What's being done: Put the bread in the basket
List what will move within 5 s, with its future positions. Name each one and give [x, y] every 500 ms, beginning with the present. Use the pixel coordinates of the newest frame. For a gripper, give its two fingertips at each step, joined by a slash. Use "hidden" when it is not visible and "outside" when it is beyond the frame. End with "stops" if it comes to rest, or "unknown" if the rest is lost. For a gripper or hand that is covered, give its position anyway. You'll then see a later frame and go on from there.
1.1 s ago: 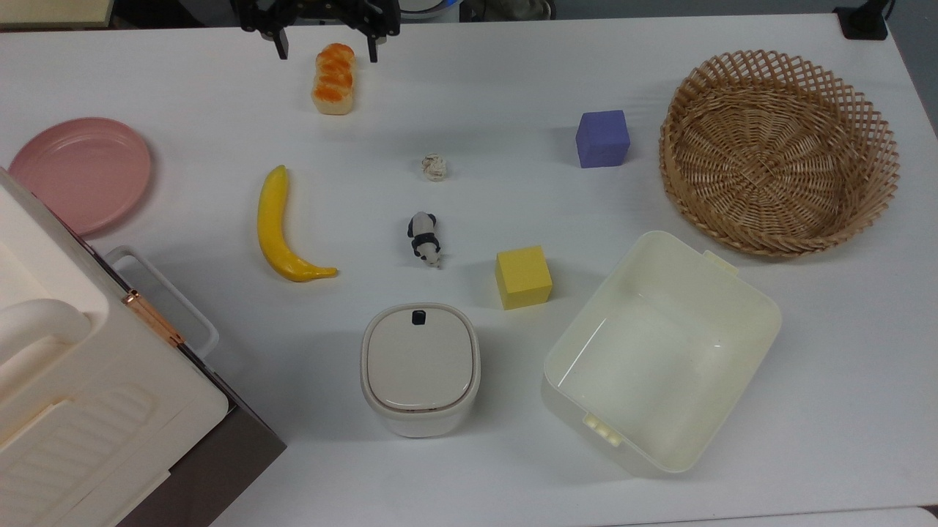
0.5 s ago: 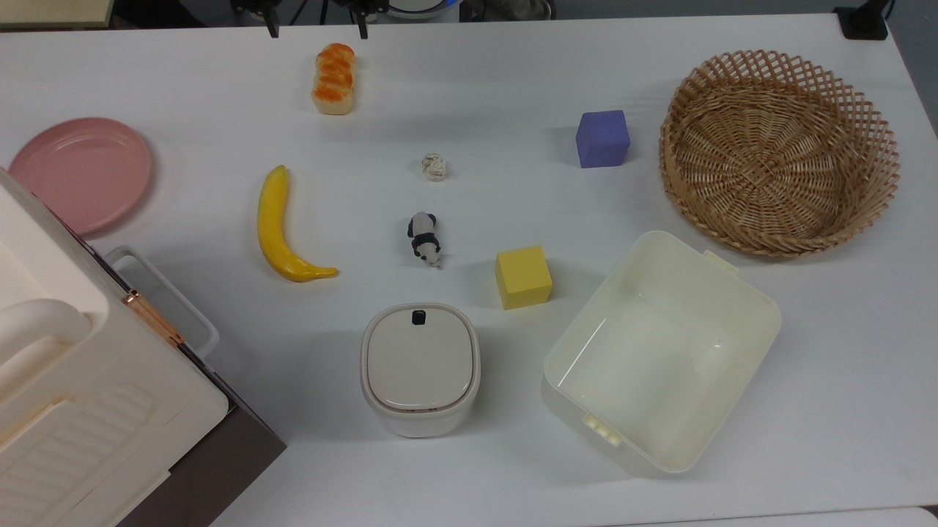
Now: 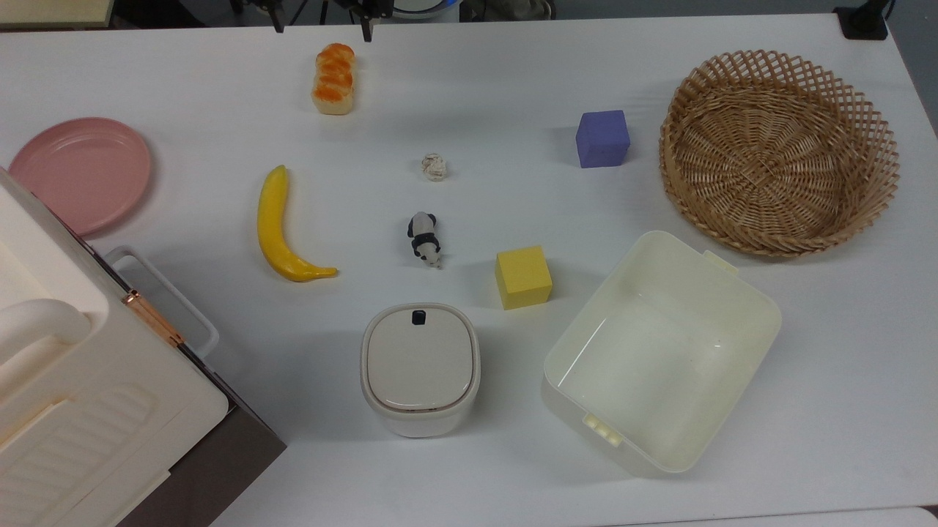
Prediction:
bread loaf: [334, 79] [334, 79] [334, 79] [334, 79] [334, 79] [334, 79] [333, 79] [331, 81] [336, 73] [335, 38] [313, 13]
gripper: [285, 24]/[365, 32] outside outside [327, 12]/[392, 9] [299, 46]/[359, 48] [291, 76]/[348, 80] [304, 85]/[360, 87] [314, 91]/[352, 92] [324, 81]/[352, 80] [321, 53]/[353, 54] [294, 24]/[330, 26]

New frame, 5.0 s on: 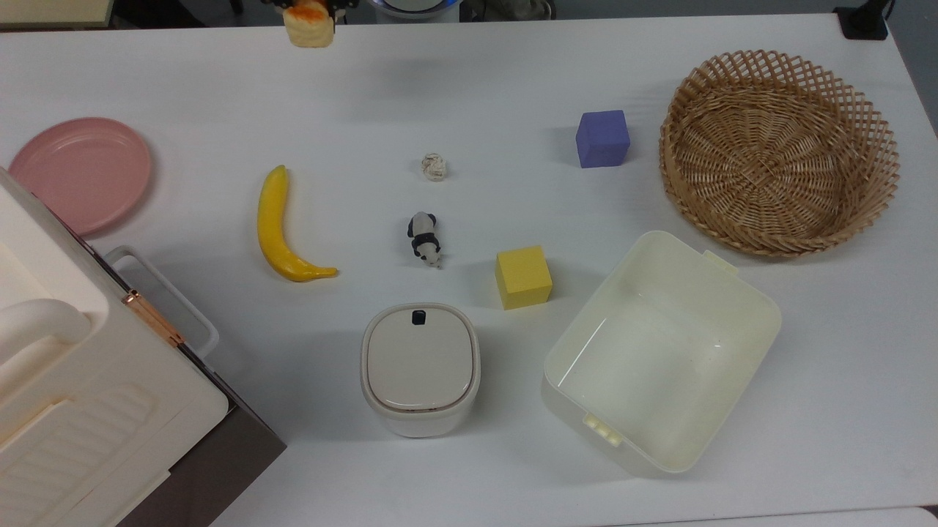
bread loaf: [311, 10] [353, 52] [429, 106] [533, 104] [665, 74] [750, 78] [766, 118] [756, 145] stops
gripper: [295, 26]/[331, 27] [341, 71]/[379, 70] [407, 127]/[444, 124] [521, 120]/[557, 115] [664, 78]/[697, 72] [751, 93]/[781, 88] [755, 140]/[785, 136] [748, 149]/[785, 145] [750, 138]/[811, 134] [652, 44]/[731, 45] outside

